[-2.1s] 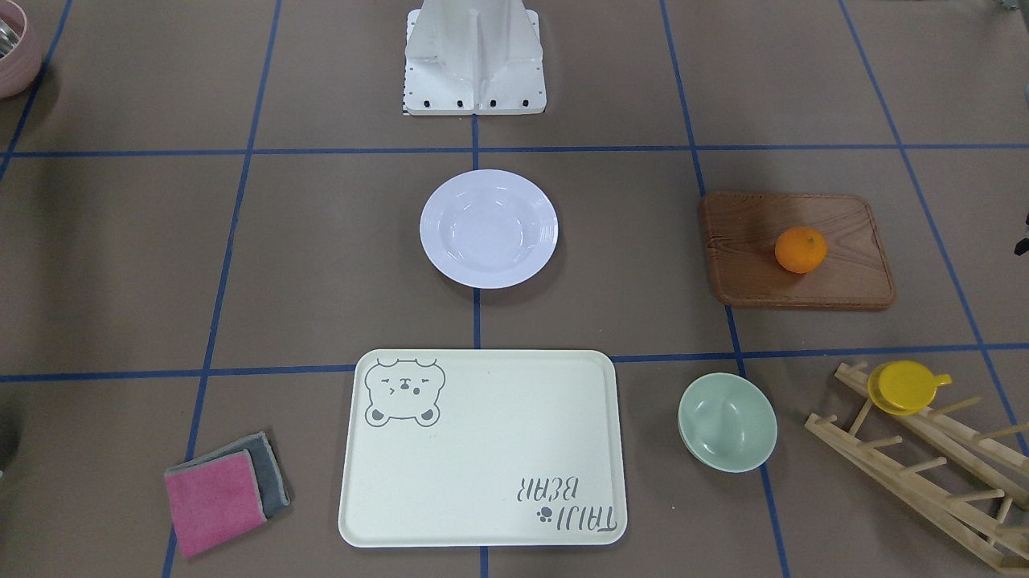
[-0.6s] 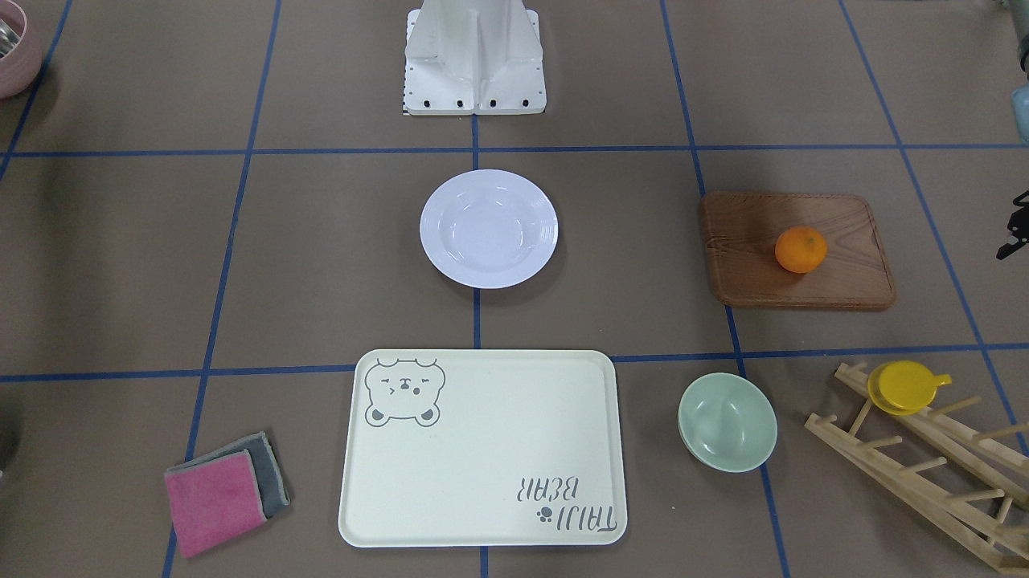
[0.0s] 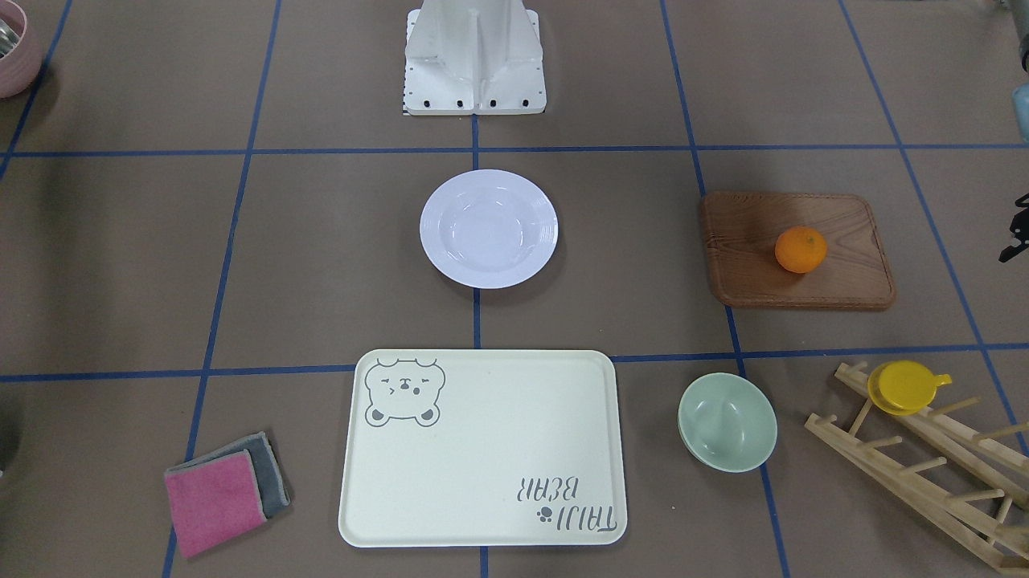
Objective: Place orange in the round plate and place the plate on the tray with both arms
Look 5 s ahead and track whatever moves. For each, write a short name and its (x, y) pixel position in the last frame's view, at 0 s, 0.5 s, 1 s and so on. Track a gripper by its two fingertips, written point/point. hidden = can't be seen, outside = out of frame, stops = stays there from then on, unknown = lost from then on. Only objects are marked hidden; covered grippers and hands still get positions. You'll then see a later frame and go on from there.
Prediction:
robot's left gripper: outside/(1012, 259) outside outside outside outside outside outside (1002, 277)/(940, 252) (870, 259)/(812, 238) (855, 244)/(799, 226) (848, 239)/(793, 222)

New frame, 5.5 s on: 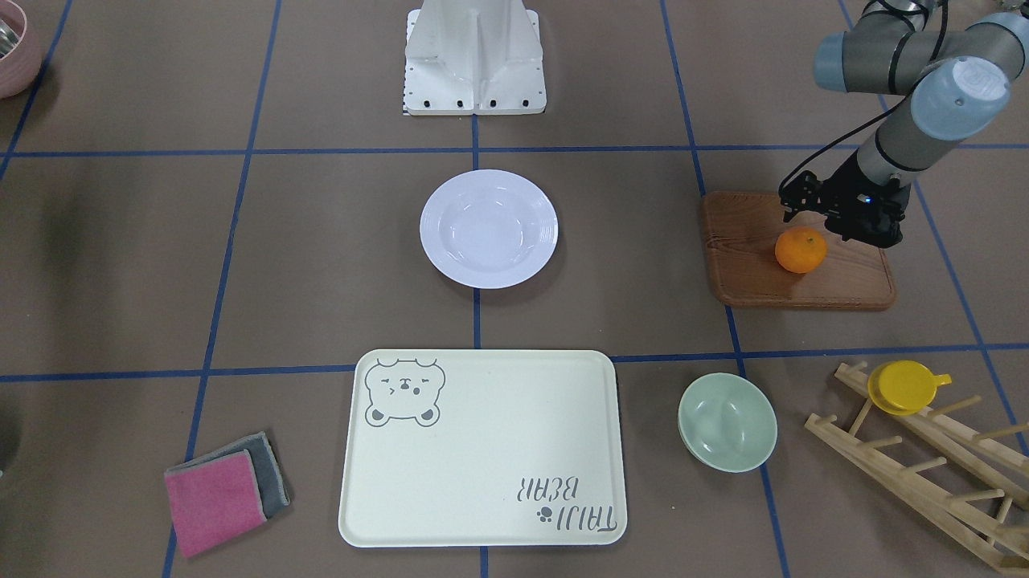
orange: (801, 249) (801, 249) (801, 249) (801, 249) (788, 247) (754, 241) (643, 217) (529, 200) (488, 219) (482, 227) (483, 228)
robot's left gripper: (843, 238)/(789, 221) (841, 238)/(787, 220) (836, 238)/(782, 221) (832, 245)/(780, 229) (825, 259)/(774, 243) (788, 256)/(747, 240) (659, 222)/(617, 208) (545, 206)/(501, 195) (506, 228)/(464, 222) stops

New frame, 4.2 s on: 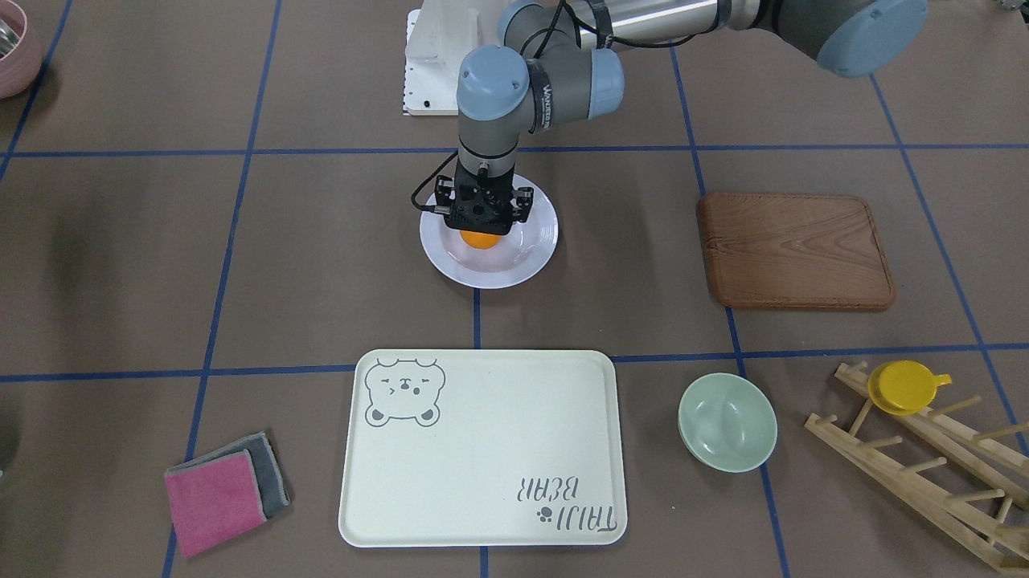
robot's left gripper: (504, 233)/(463, 227) (509, 235)/(461, 228) (529, 226)/(475, 217) (643, 225)/(586, 210) (700, 244)/(640, 232) (737, 263)/(674, 250) (796, 288)/(730, 272) (863, 302)/(795, 283) (870, 304)/(802, 285) stops
robot's right gripper: outside outside (16, 289)/outside (168, 244)/(108, 270) (325, 206)/(273, 220) (398, 189)/(356, 195) (428, 170)/(400, 179) (426, 180)/(403, 189) (426, 195)/(404, 203) (440, 206)/(417, 214) (442, 214)/(426, 219)

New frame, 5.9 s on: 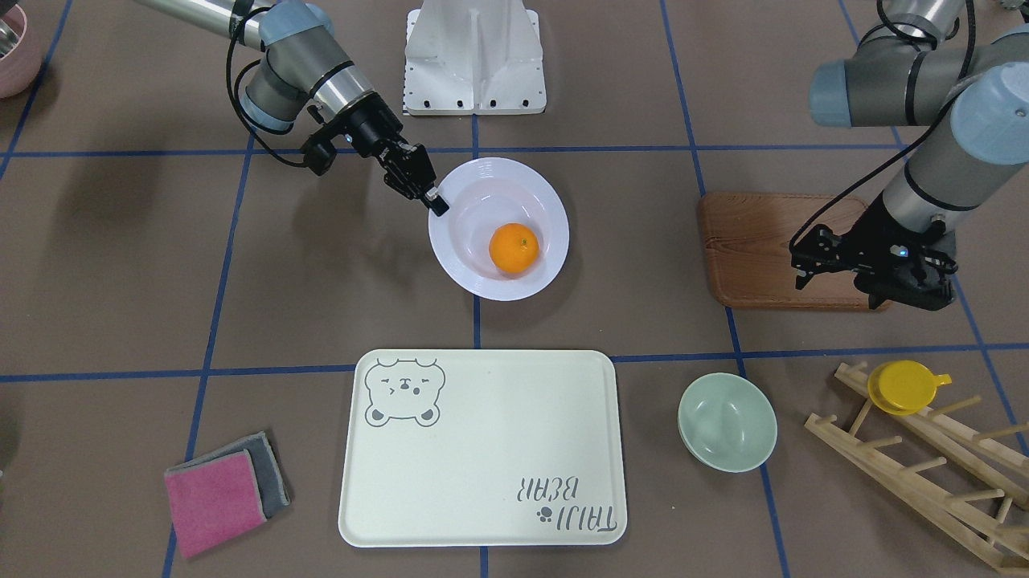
orange: (513, 247) (504, 328) (498, 389) (496, 410) (494, 431) (495, 432) (498, 415) (489, 415) (478, 419) stops
white round plate: (498, 228) (491, 305) (486, 365) (486, 385) (487, 406) stops
robot's left gripper: (870, 305)/(802, 286) (870, 304)/(802, 286) (871, 304)/(803, 285) (870, 303)/(802, 285) (870, 304)/(802, 286) (870, 305)/(802, 287) (867, 305)/(799, 287) (866, 302)/(798, 282) (907, 302)/(837, 274) (976, 288)/(906, 255) (1009, 278)/(941, 245)
robot's right gripper: (442, 210)/(441, 210) (428, 258)/(428, 258) (420, 351)/(420, 351) (429, 376)/(428, 376) (432, 374)/(431, 374) (434, 370)/(433, 369) (410, 308)/(402, 310) (340, 248)/(311, 262) (161, 273)/(109, 297) (1, 289)/outside outside

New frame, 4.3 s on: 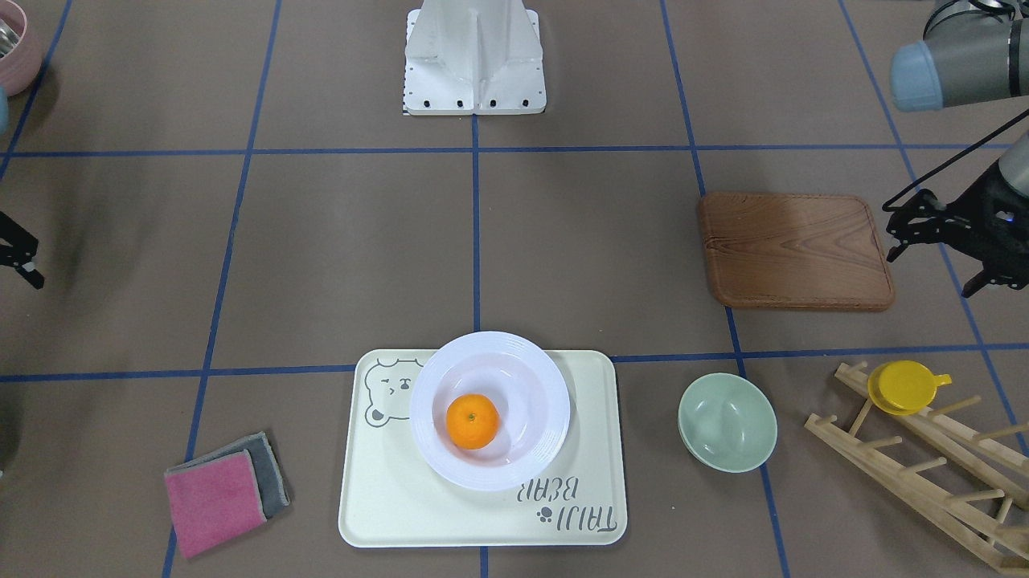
robot's left gripper: (962, 293)/(891, 261) (998, 281)/(928, 248) outside/(965, 246) outside/(972, 256) outside/(971, 261) outside/(968, 259) outside/(967, 259) outside/(965, 260) (1026, 287)/(960, 252) outside/(962, 252) outside/(975, 259)
robot's right gripper: (51, 283)/outside outside outside outside outside outside outside outside stops

